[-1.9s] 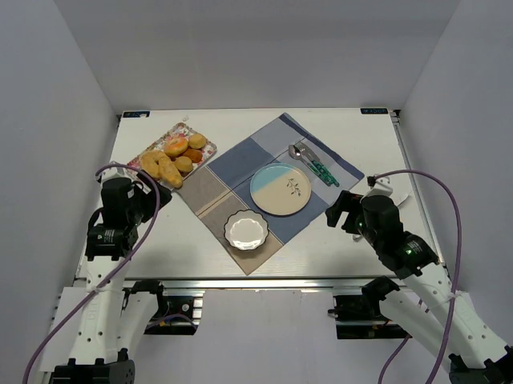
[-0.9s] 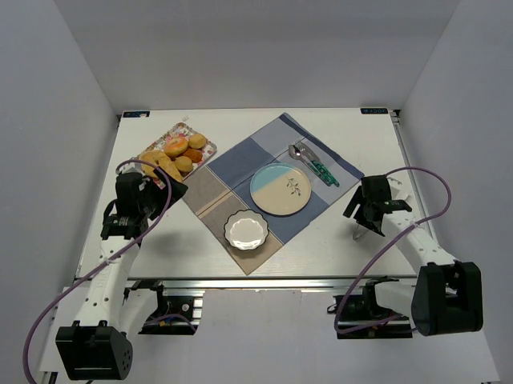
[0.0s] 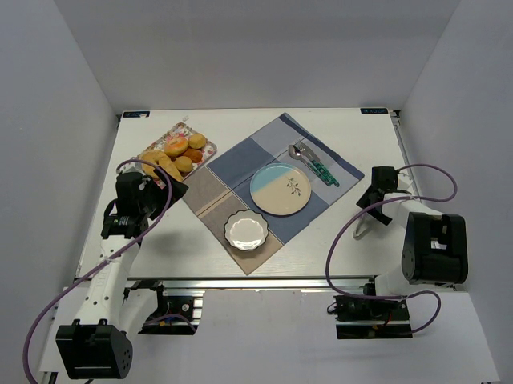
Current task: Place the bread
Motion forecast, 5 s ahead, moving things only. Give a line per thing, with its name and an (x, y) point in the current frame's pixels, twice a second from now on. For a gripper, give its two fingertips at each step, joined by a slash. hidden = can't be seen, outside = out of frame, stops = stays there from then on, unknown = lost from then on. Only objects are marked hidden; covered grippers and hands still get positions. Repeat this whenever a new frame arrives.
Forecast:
metal tongs: (375, 210) (369, 203) (310, 184) (242, 176) (206, 174) (204, 176) (218, 178) (264, 185) (286, 200) (283, 193) (226, 182)
small round bun: (184, 164) (184, 164) (184, 164) (184, 164) (184, 164) (183, 163) (197, 162) (243, 161) (268, 180) (274, 185) hidden
robot's left gripper: (167, 201)/(186, 186) (167, 201)/(185, 186) (167, 205)/(185, 190) (162, 214)/(181, 197) (156, 218)/(176, 200) (155, 217)/(176, 200) (155, 216)/(176, 199) (155, 216)/(176, 199) (163, 213)/(182, 197) (170, 210)/(188, 193) (153, 212)/(173, 193)
robot's right gripper: (365, 208)/(381, 218) (361, 207)/(370, 212) (306, 188)/(314, 187) (233, 189)/(241, 182) (210, 180)/(220, 171) (205, 184)/(215, 176) (207, 179)/(212, 176) (259, 183)/(265, 181) (286, 211)/(301, 208) (281, 199)/(297, 195) (226, 191)/(240, 185)

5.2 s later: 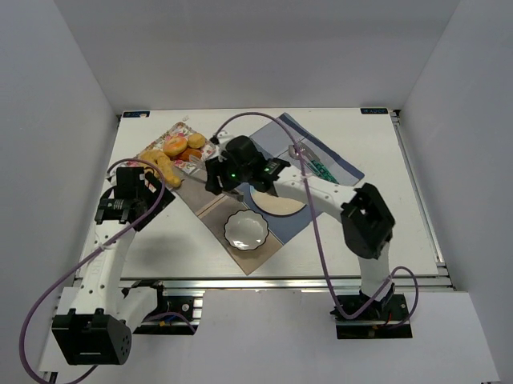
metal tongs: (207, 178) (191, 181) (199, 182) (236, 179) (305, 207) (308, 212) (292, 196) (226, 174) (208, 165) (213, 170) (212, 169)
long bread roll: (168, 170) (169, 169) (179, 166) (213, 155) (293, 178) (295, 187) stops
robot's left gripper: (149, 218)/(170, 199) (142, 227)/(163, 207) (143, 228)/(164, 208) (159, 217)/(178, 198) (181, 213)/(201, 198) (179, 213)/(199, 197) (172, 214)/(193, 198) (158, 223)/(180, 206) stops
robot's right gripper: (206, 187)/(219, 180) (188, 191)/(201, 184) (195, 189)/(198, 187) (237, 185)/(242, 183) (309, 215)/(315, 215) (300, 217)/(315, 216) (287, 202)/(301, 200) (223, 180)/(234, 174) (209, 178)/(220, 169) (215, 177)/(226, 168) (212, 175)/(222, 167)

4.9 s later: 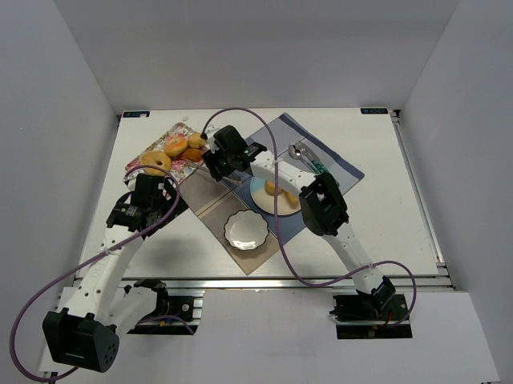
metal tongs: (212, 169) (213, 171) (218, 162) (254, 183) (293, 219) (292, 221) (303, 211) (363, 185) (372, 183) (377, 182) (377, 182)
brown-crusted bread slice: (191, 154) (185, 156) (182, 141) (221, 153) (268, 182) (262, 197) (259, 200) stops
robot's left gripper: (160, 223)/(183, 207) (160, 223)/(183, 207) (165, 218)/(187, 202) (183, 198)/(203, 184) (190, 203)/(211, 189) (190, 204)/(210, 190) (189, 206)/(209, 192) (185, 208)/(206, 194) (183, 211)/(205, 198) (182, 210)/(204, 197) (173, 208)/(196, 194)
robot's right gripper: (212, 175)/(224, 166) (213, 176)/(218, 172) (218, 166)/(223, 163) (270, 189)/(276, 186) (290, 221)/(298, 219) (287, 225)/(301, 221) (293, 219)/(305, 216) (364, 187)/(372, 190) (374, 177)/(387, 183) (366, 183)/(388, 192) (362, 177)/(384, 186)

